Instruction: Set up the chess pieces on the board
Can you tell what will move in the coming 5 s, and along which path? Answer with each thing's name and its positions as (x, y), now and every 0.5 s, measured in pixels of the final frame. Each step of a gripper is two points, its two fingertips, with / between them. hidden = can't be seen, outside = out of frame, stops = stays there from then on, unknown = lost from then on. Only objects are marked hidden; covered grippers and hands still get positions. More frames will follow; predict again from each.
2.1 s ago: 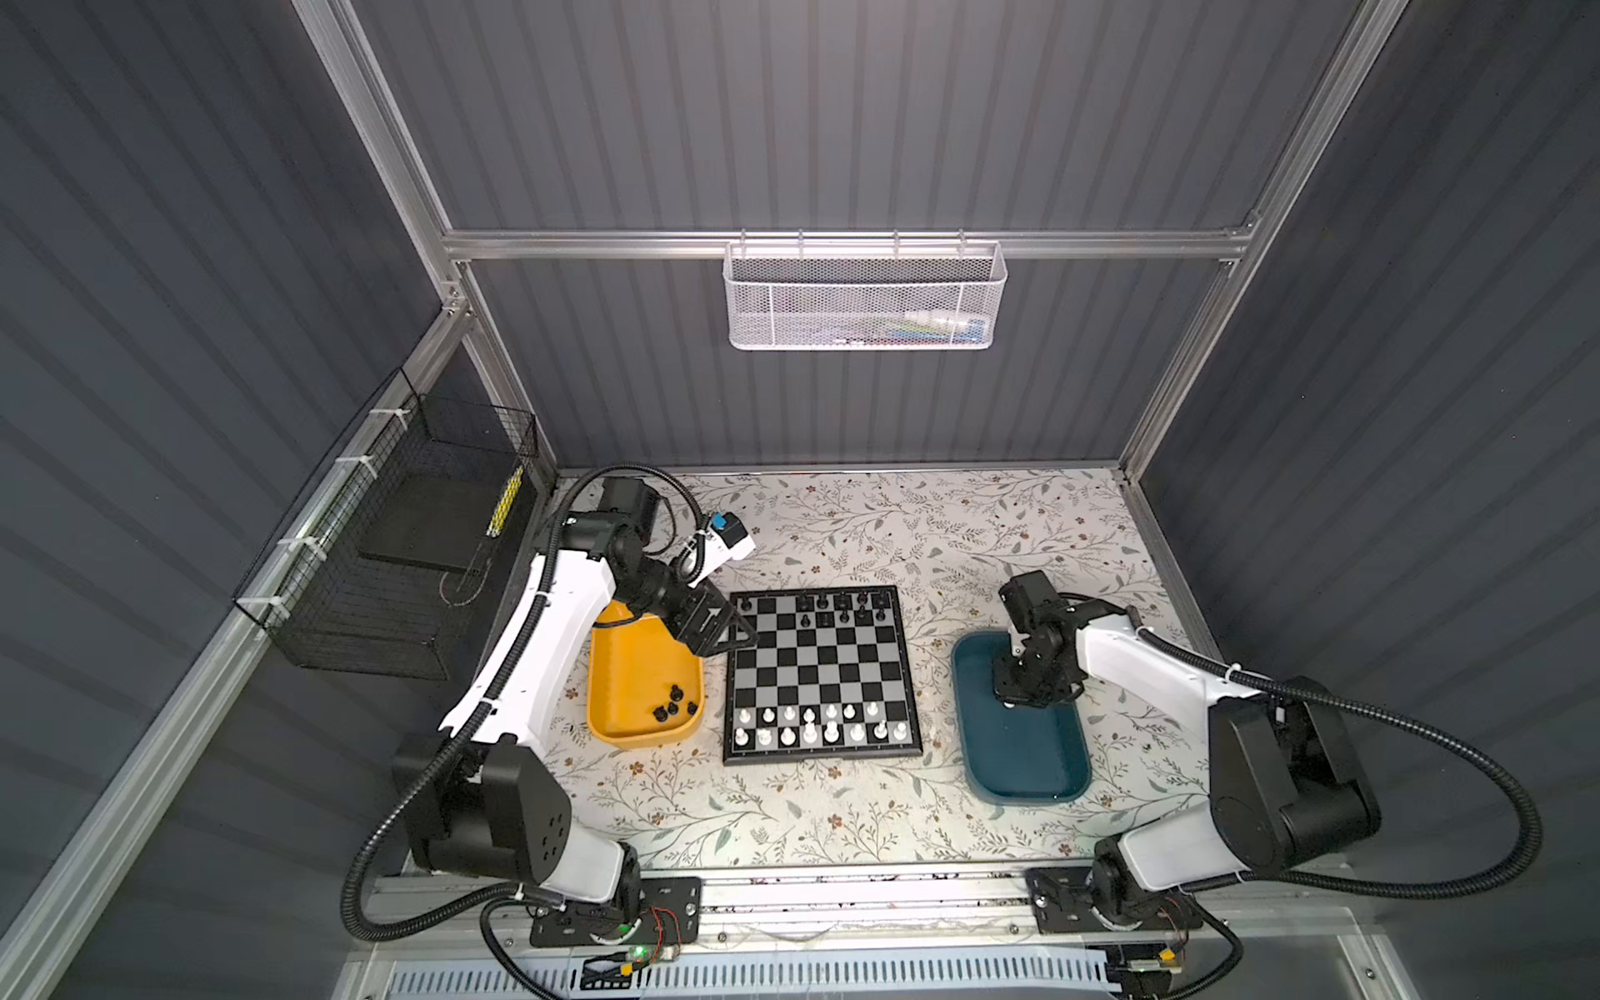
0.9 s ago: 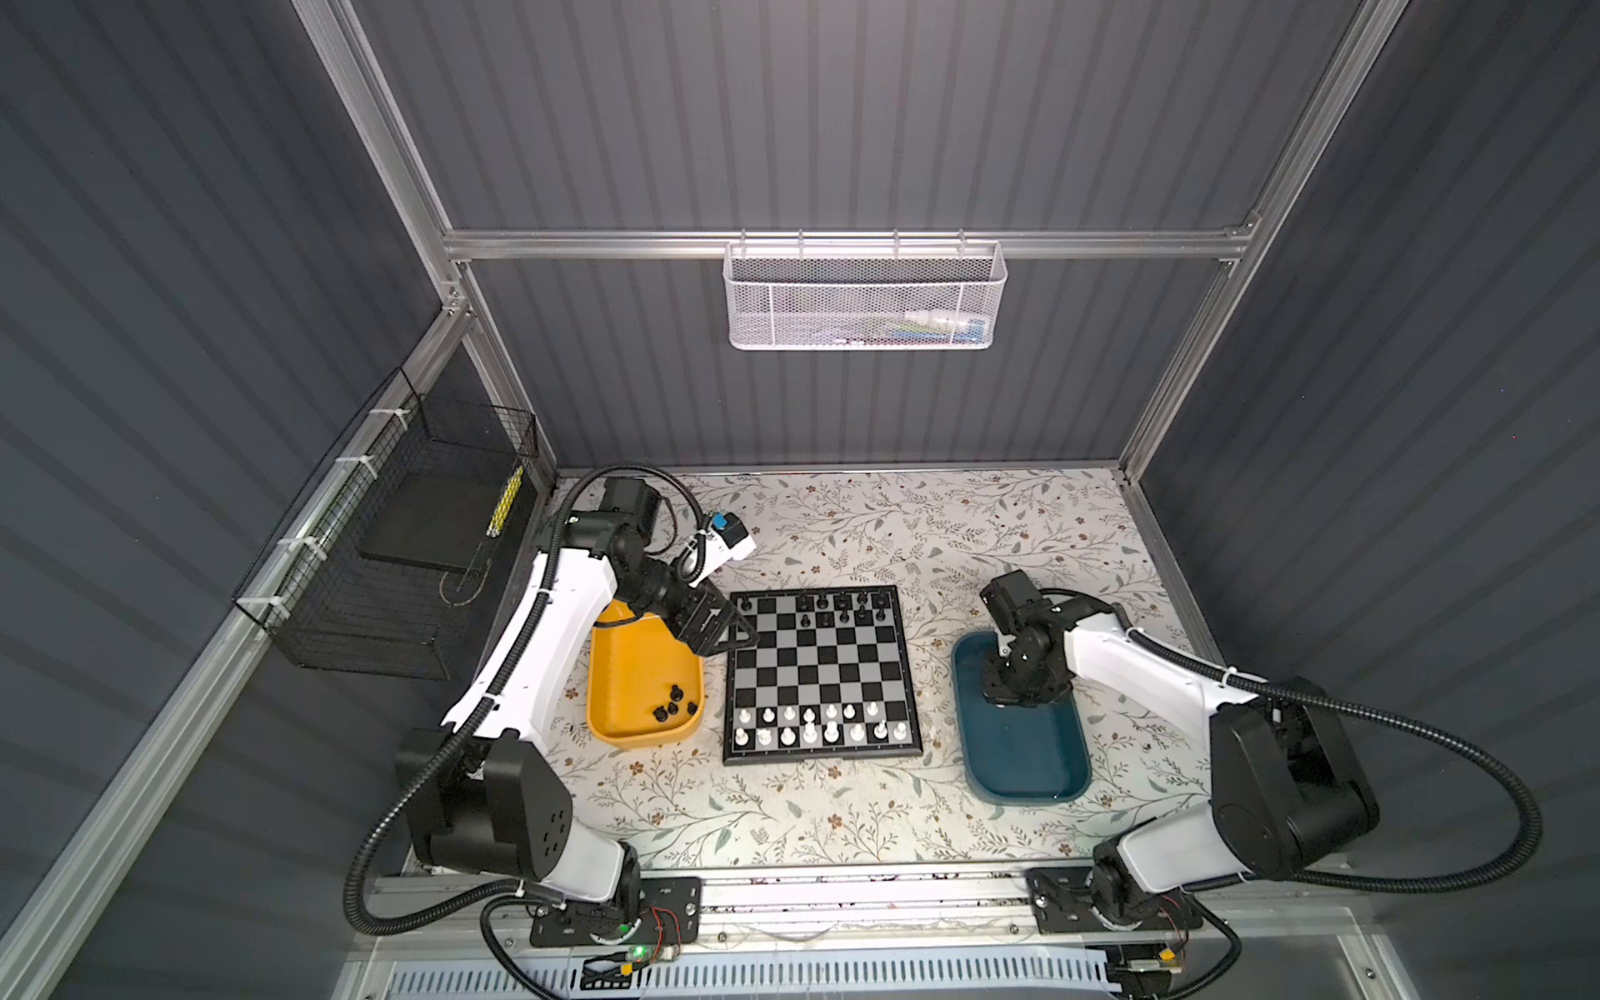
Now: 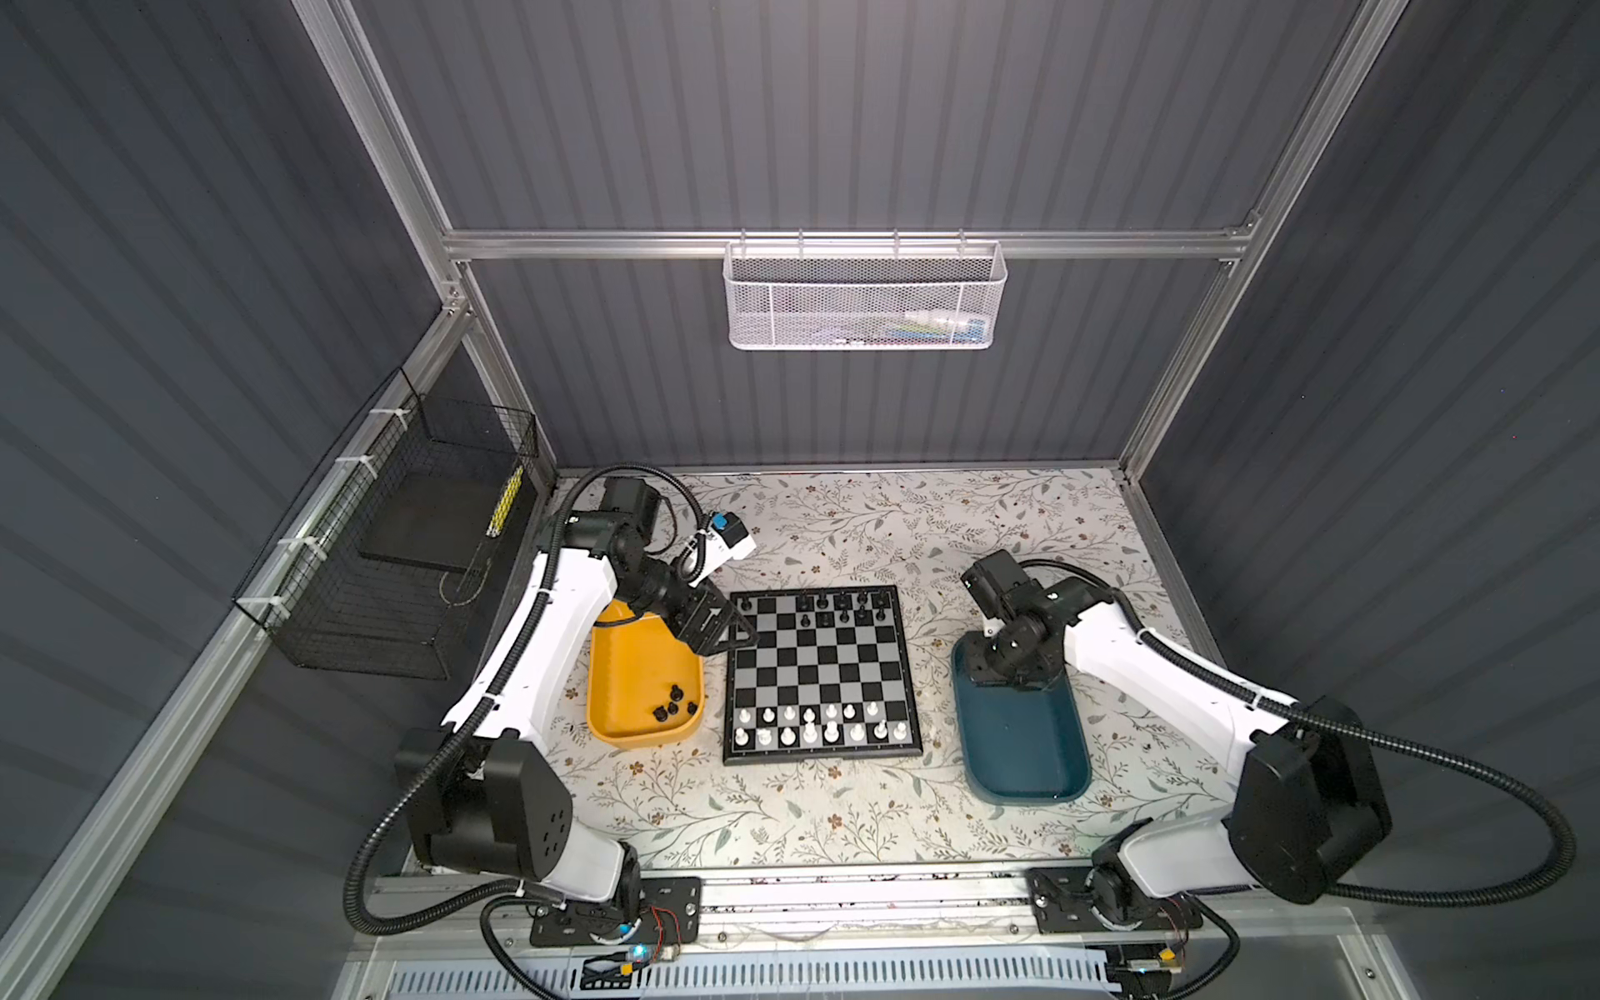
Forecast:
robot's left gripper: (725, 605)/(756, 640) (725, 606)/(756, 641) (724, 607)/(755, 643) (724, 607)/(755, 643) (724, 608)/(755, 643) (724, 608)/(755, 643) (724, 608)/(755, 643) (724, 608)/(755, 643) (724, 608)/(755, 643) (696, 590)/(737, 627) (620, 598)/(672, 626)
robot's right gripper: (982, 674)/(989, 674) (931, 667)/(938, 666) (902, 687)/(908, 685) (892, 694)/(898, 693) (890, 704)/(896, 703) (889, 708)/(897, 706) (887, 708)/(900, 706) (884, 700)/(900, 697) (886, 662)/(901, 660) (925, 612)/(941, 610) (940, 610)/(955, 608)

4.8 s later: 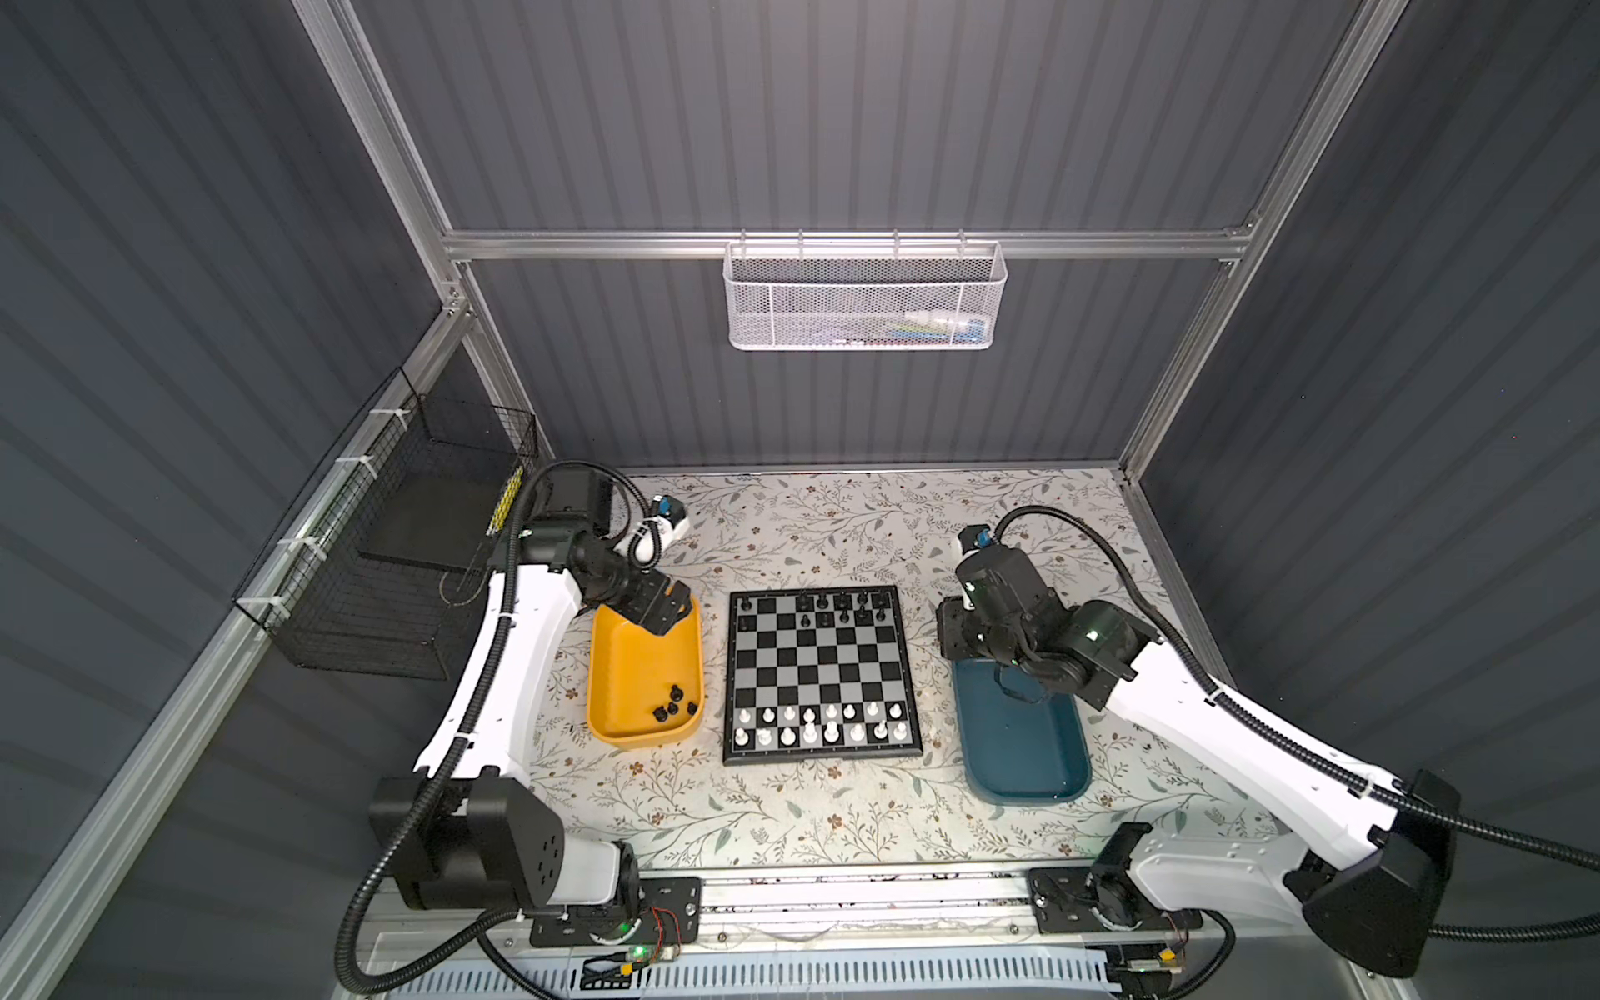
robot's left gripper: (638, 580)/(688, 611) (613, 612)/(669, 640) (616, 639)/(659, 664) (638, 660)/(670, 684) (650, 669)/(674, 689) (654, 668)/(678, 688) (656, 670)/(677, 688) (659, 673)/(680, 690) (662, 676)/(681, 692) stops

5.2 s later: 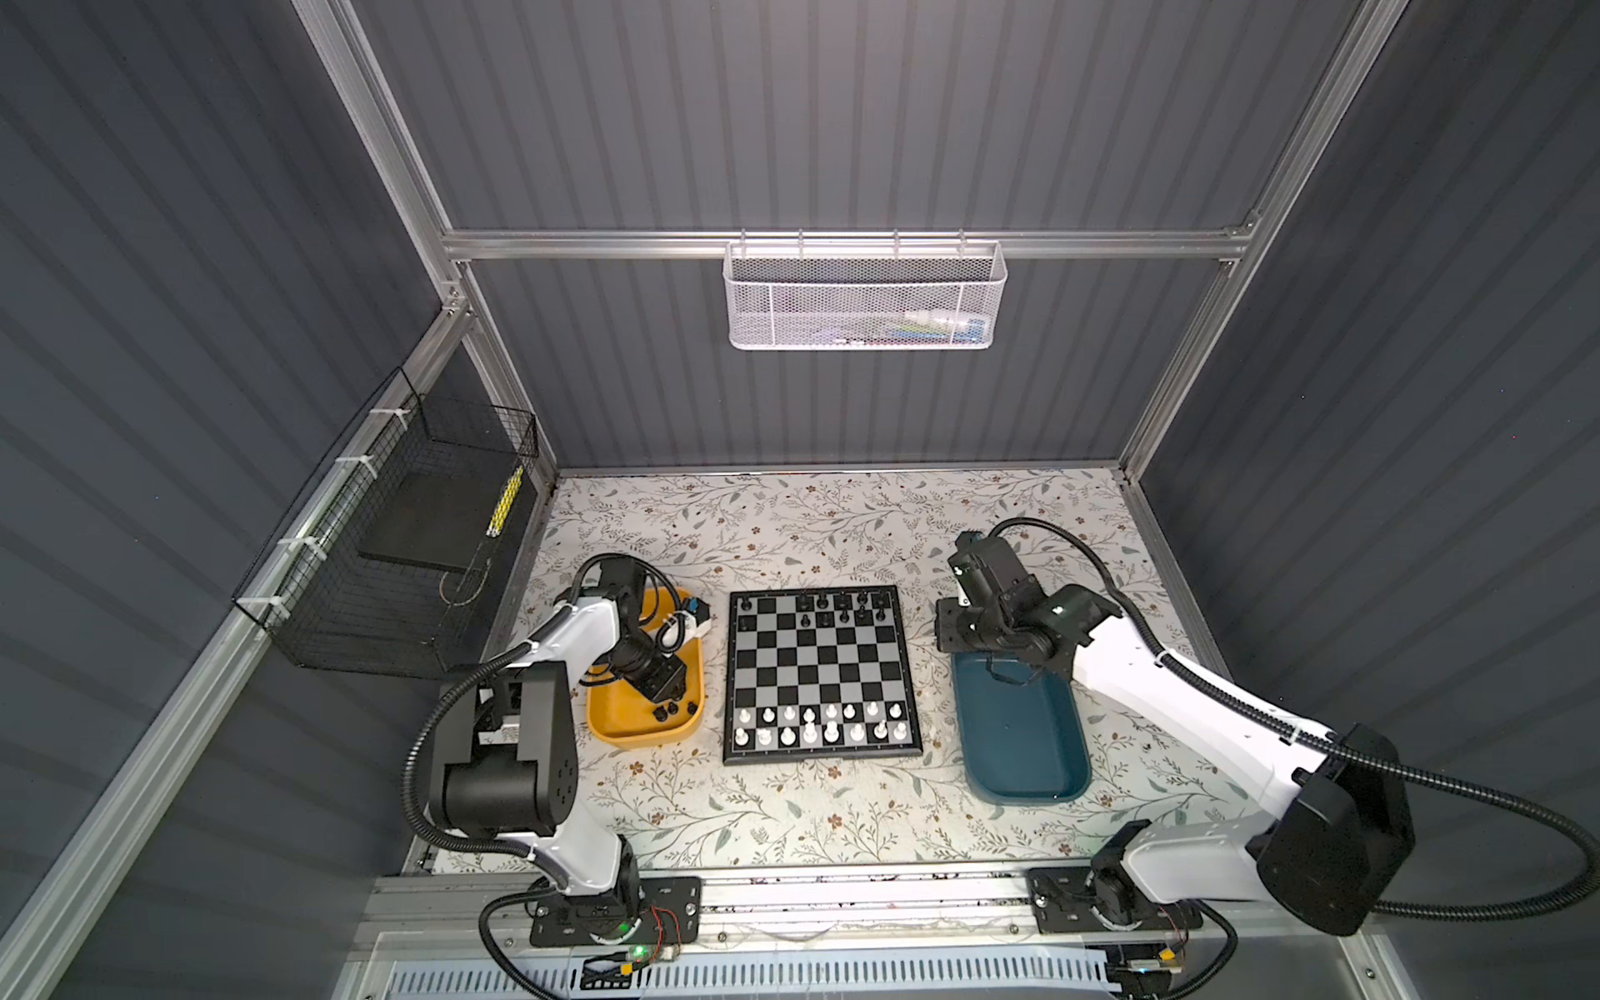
black chess piece: (675, 692) (675, 692) (673, 689) (669, 677) (665, 657) (670, 637) (700, 607) (732, 590) (763, 590) (769, 592) (774, 595)
robot's left gripper: (670, 683)/(682, 693) (672, 685)/(680, 692) (670, 687)/(676, 692) (667, 672)/(672, 676) (661, 652)/(666, 656) (669, 633)/(674, 637) (699, 596)/(703, 602) (733, 585)/(737, 591) (763, 583)/(766, 589) (771, 585)/(775, 591) (779, 587)/(782, 593)

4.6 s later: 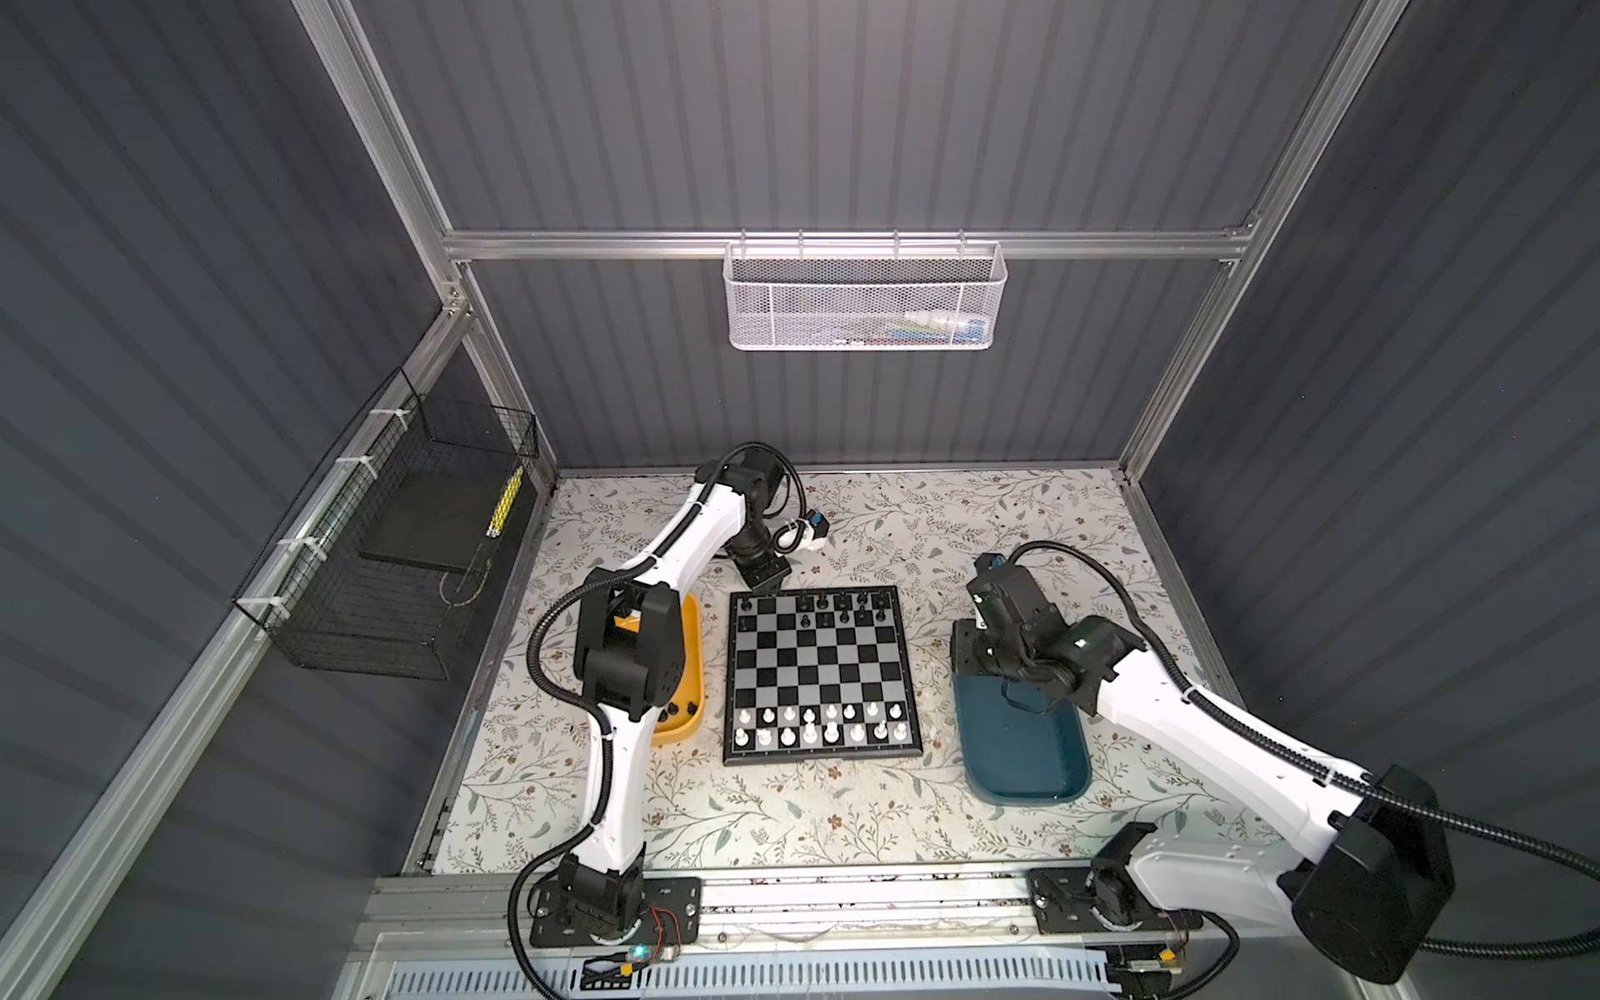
robot's left gripper: (772, 585)/(776, 590) (780, 588)/(783, 594) (782, 590)/(786, 596) (783, 596)/(786, 602) (782, 602)/(786, 608) (780, 596)/(788, 609) (778, 594)/(790, 612) (774, 595)/(786, 617) (768, 568)/(781, 592) (670, 532)/(688, 556) (643, 628)/(662, 647)

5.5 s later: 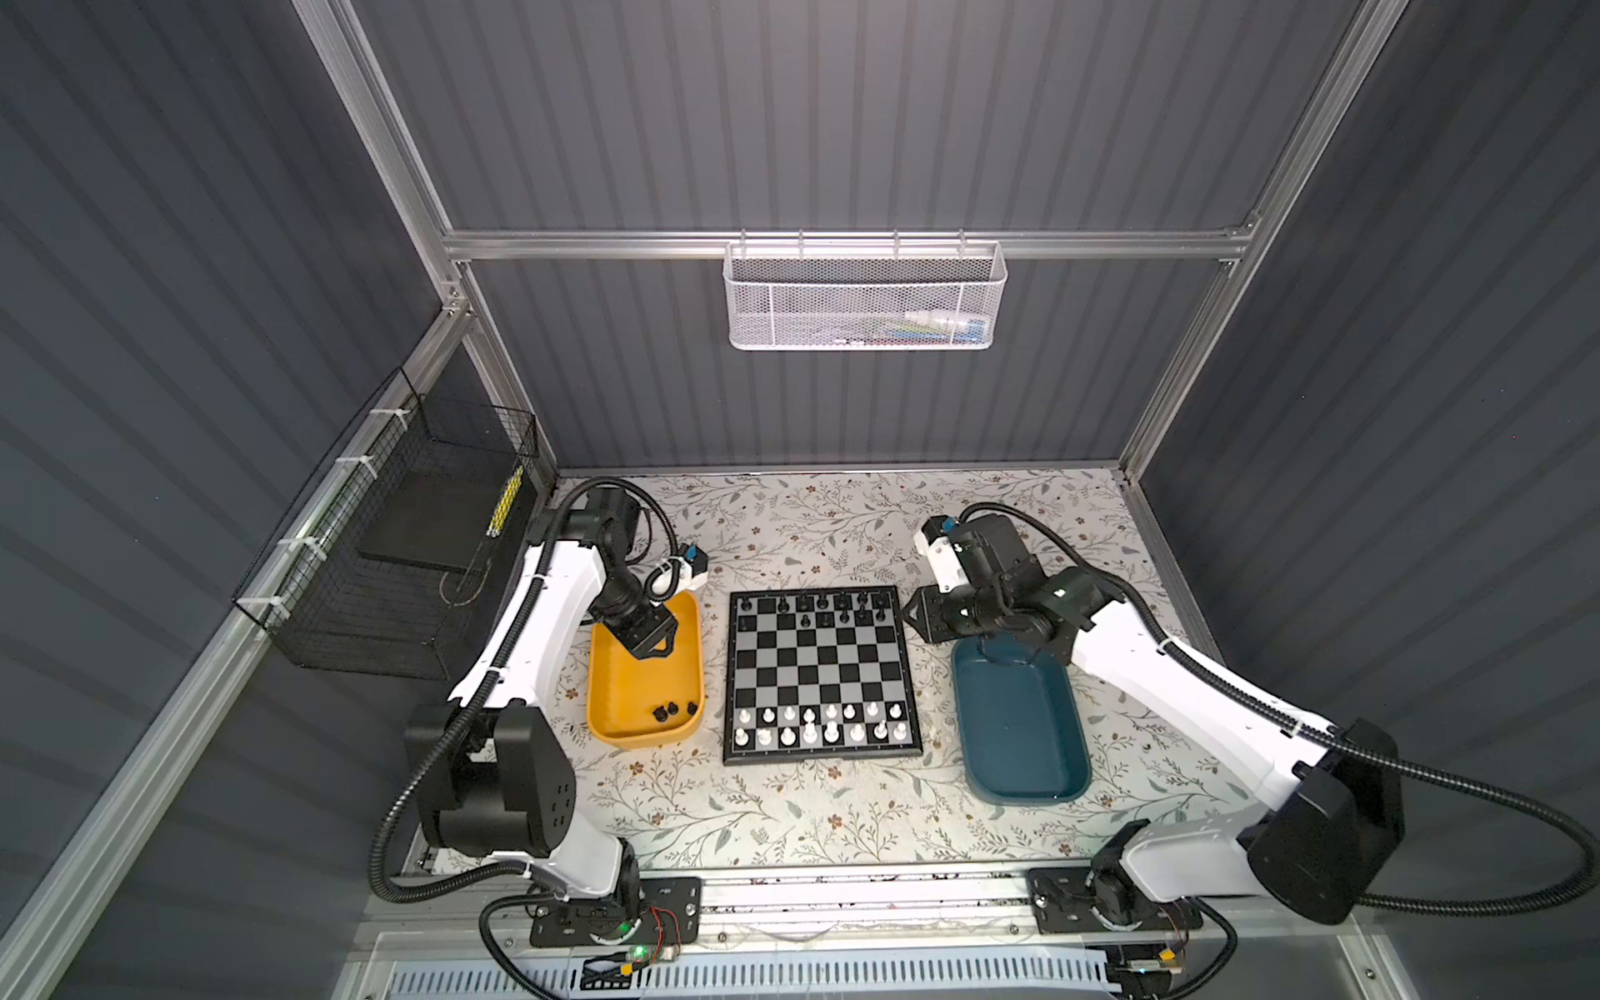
robot's left gripper: (648, 634)/(667, 653) (649, 642)/(666, 659) (645, 660)/(662, 677) (640, 688)/(658, 703) (642, 698)/(660, 712) (643, 699)/(661, 712) (644, 698)/(661, 710) (645, 704)/(661, 716) stops
robot's right gripper: (903, 615)/(917, 613) (892, 566)/(904, 566) (902, 547)/(915, 549) stops

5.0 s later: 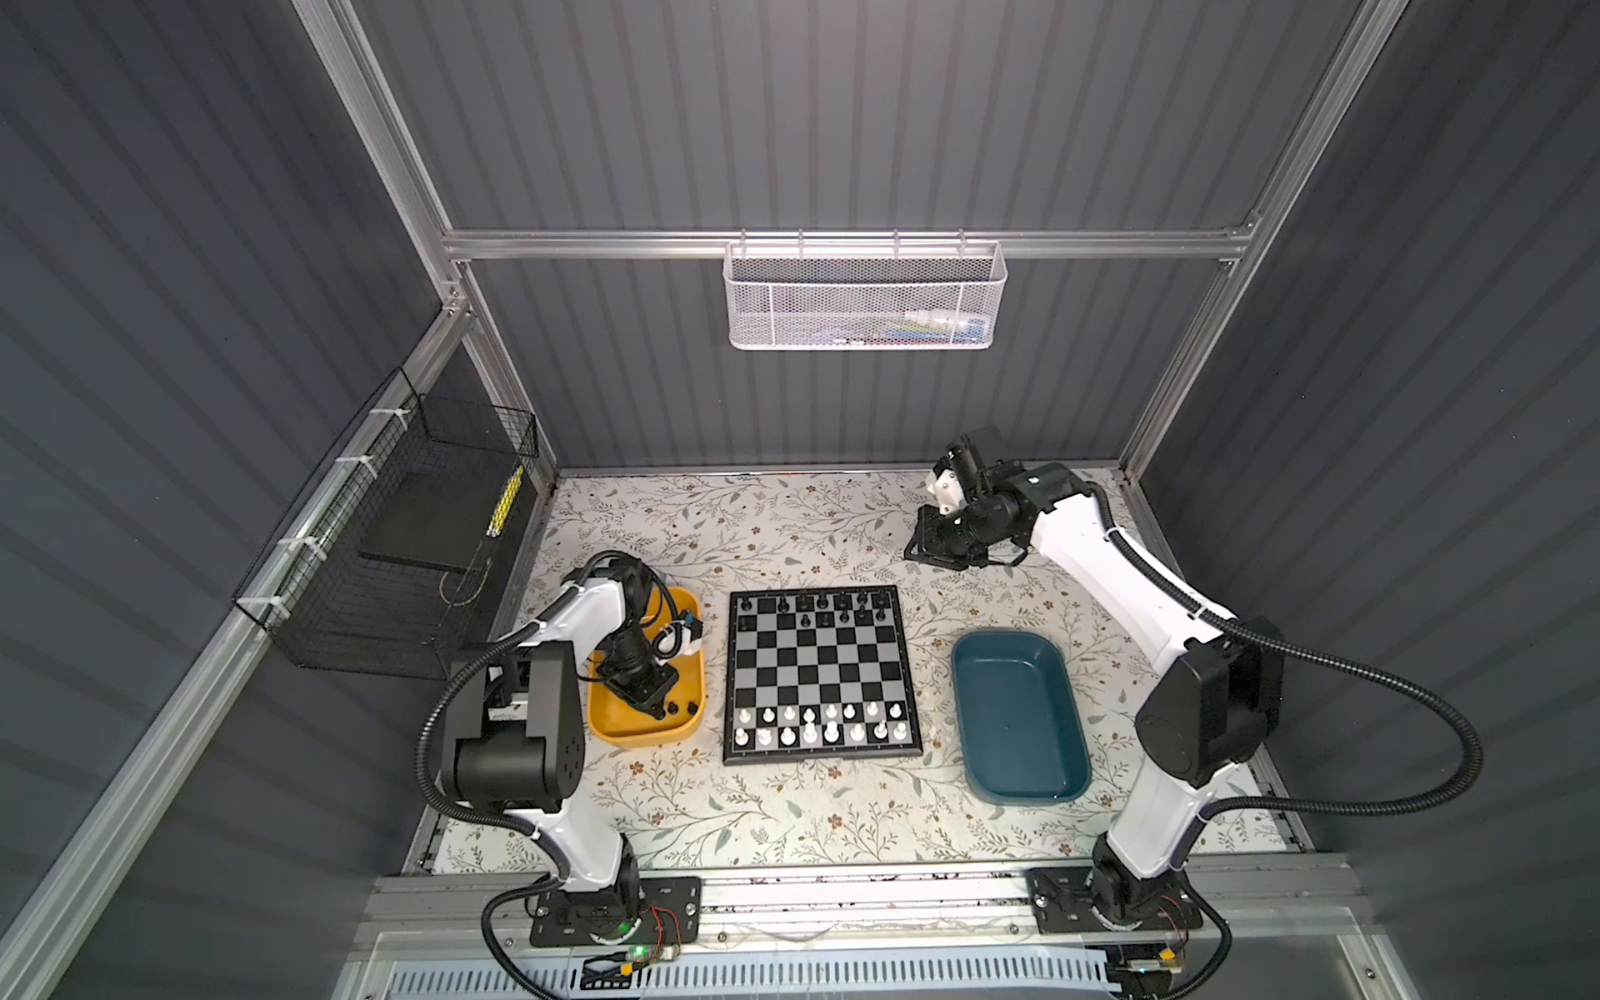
black chess piece: (657, 712) (655, 712) (653, 707) (648, 703) (642, 690) (638, 662) (639, 623) (679, 594) (720, 583) (742, 584) (752, 585)
robot's left gripper: (652, 711)/(656, 714) (652, 712)/(655, 714) (648, 709)/(651, 711) (644, 702)/(648, 704) (637, 687)/(640, 689) (632, 659)/(635, 662) (633, 614)/(636, 616) (670, 592)/(673, 595) (716, 572)/(718, 575) (746, 581)/(748, 584) (751, 583)/(753, 585)
robot's right gripper: (904, 556)/(917, 559) (903, 553)/(916, 556) (901, 552)/(914, 556) (900, 552)/(912, 555) (900, 549)/(912, 552) (900, 546)/(912, 548) (896, 546)/(908, 548) (887, 568)/(898, 571) (897, 582)/(908, 585) (906, 593)/(917, 595) (909, 595)/(920, 597)

